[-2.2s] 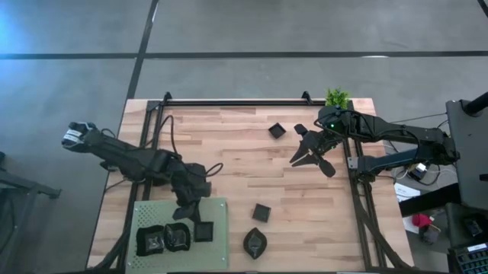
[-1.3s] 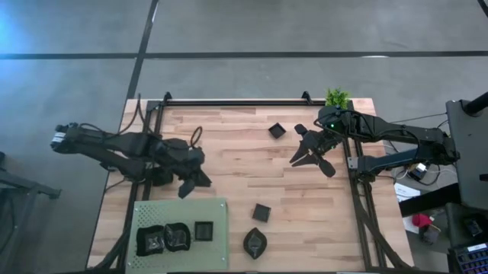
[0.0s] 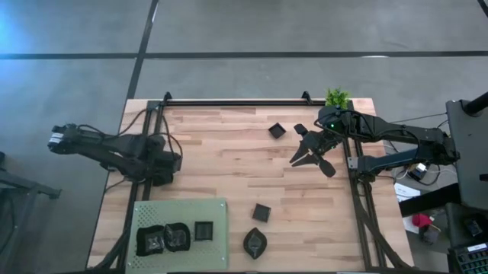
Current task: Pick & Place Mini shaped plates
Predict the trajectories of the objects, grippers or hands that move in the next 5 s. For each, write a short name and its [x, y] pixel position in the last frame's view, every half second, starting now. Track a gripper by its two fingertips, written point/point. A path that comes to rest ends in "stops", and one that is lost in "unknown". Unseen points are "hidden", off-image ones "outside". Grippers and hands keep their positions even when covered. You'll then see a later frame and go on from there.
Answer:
black wavy-edged dish: [160, 174] [160, 174] [160, 174] [160, 174] [160, 174] [160, 174] [160, 173] [161, 167] [161, 168] [160, 187] [159, 207]
robot's left gripper: [161, 161]/[164, 161] [169, 167]/[172, 168] [174, 165]/[176, 165] [179, 166]/[182, 166] [174, 167]/[177, 168] [169, 170]/[172, 170] [169, 171]/[172, 171] [175, 170]/[175, 170] [177, 162]/[177, 162] [177, 184]/[177, 184] [172, 207]/[172, 207]

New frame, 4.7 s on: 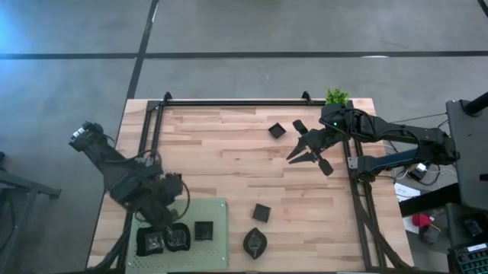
black wavy-edged dish: [159, 198] [159, 214] [158, 225] [154, 229] stops
robot's left gripper: [175, 194]/[175, 194] [169, 219]/[169, 219] [157, 239]/[157, 239] [154, 242]/[154, 242] [150, 241]/[150, 241] stops

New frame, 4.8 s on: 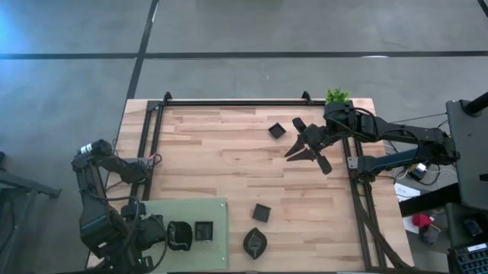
robot's left gripper: [150, 240]/[150, 240] [151, 241]/[151, 241] [151, 240]/[151, 243] [155, 239]/[156, 245] [188, 201]/[190, 207] [197, 188]/[201, 194] [205, 198]/[208, 203] [207, 196]/[210, 201] [209, 191]/[212, 196] [214, 183]/[217, 187] [214, 182]/[218, 186]
robot's right gripper: [286, 160]/[285, 157] [286, 160]/[285, 157] [286, 160]/[285, 157] [286, 160]/[285, 157] [286, 160]/[285, 157] [286, 160]/[285, 157] [286, 160]/[285, 157] [286, 160]/[285, 157] [286, 160]/[285, 157] [279, 130]/[279, 128] [283, 123]/[284, 122]

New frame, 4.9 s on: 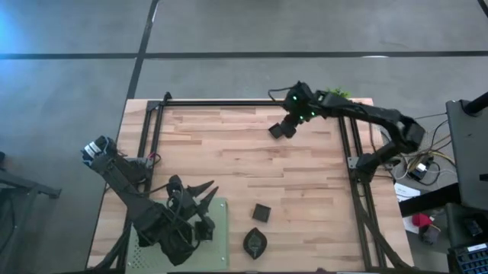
small black square plate: [277, 131] [277, 131] [277, 131] [277, 131] [278, 130] [275, 132] [275, 133] [275, 133] [275, 133] [273, 130] [262, 125]
robot's left gripper: [214, 182]/[218, 186] [214, 182]/[218, 186] [215, 183]/[219, 187] [215, 183]/[219, 187] [215, 183]/[219, 188] [215, 183]/[219, 188] [215, 183]/[219, 188] [215, 183]/[219, 188] [215, 183]/[219, 188] [215, 183]/[219, 188] [221, 167]/[225, 172]
robot's right gripper: [283, 123]/[284, 122] [283, 122]/[284, 121] [280, 126]/[281, 125] [280, 126]/[282, 125] [281, 127]/[282, 126] [278, 128]/[280, 127] [279, 129]/[280, 127] [279, 130]/[281, 127] [279, 132]/[281, 130] [277, 127]/[277, 126] [266, 119]/[266, 119]

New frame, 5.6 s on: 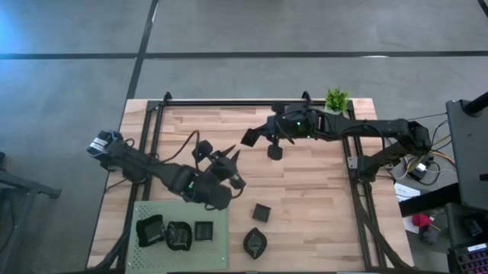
small black square plate: [250, 138] [248, 142] [245, 145] [244, 145] [245, 148] [235, 163] [219, 198] [208, 225] [205, 231] stops
robot's left gripper: [235, 146]/[238, 150] [237, 141]/[241, 145] [238, 138]/[240, 141] [239, 139]/[239, 139] [240, 141]/[240, 141] [235, 151]/[235, 151] [219, 185]/[219, 185] [208, 219]/[208, 219] [204, 225]/[204, 225] stops
robot's right gripper: [254, 131]/[254, 131] [250, 137]/[250, 137] [249, 140]/[250, 140] [250, 140]/[250, 139] [251, 144]/[251, 136] [261, 147]/[260, 136] [272, 153]/[271, 142] stops

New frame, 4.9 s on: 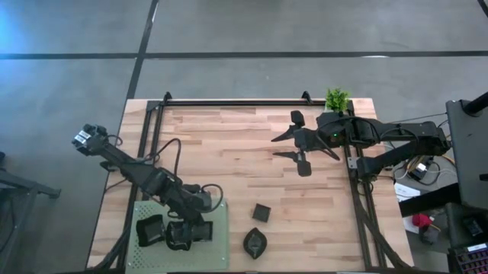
small black square plate: [262, 213] [262, 213] [262, 213] [262, 213] [262, 213] [262, 213] [262, 213] [262, 213] [261, 211] [260, 199] [259, 190]
robot's left gripper: [203, 224]/[203, 224] [203, 221]/[203, 226] [203, 217]/[203, 222] [211, 203]/[211, 208] [214, 198]/[214, 203] [218, 183]/[219, 188] stops
robot's right gripper: [273, 154]/[272, 142] [273, 154]/[272, 142] [275, 156]/[274, 145] [277, 171]/[275, 162] [276, 184]/[274, 176] [270, 198]/[268, 191] [266, 209]/[264, 201] [264, 211]/[261, 204] [263, 210]/[262, 206] [263, 207]/[263, 207] [256, 178]/[256, 178]

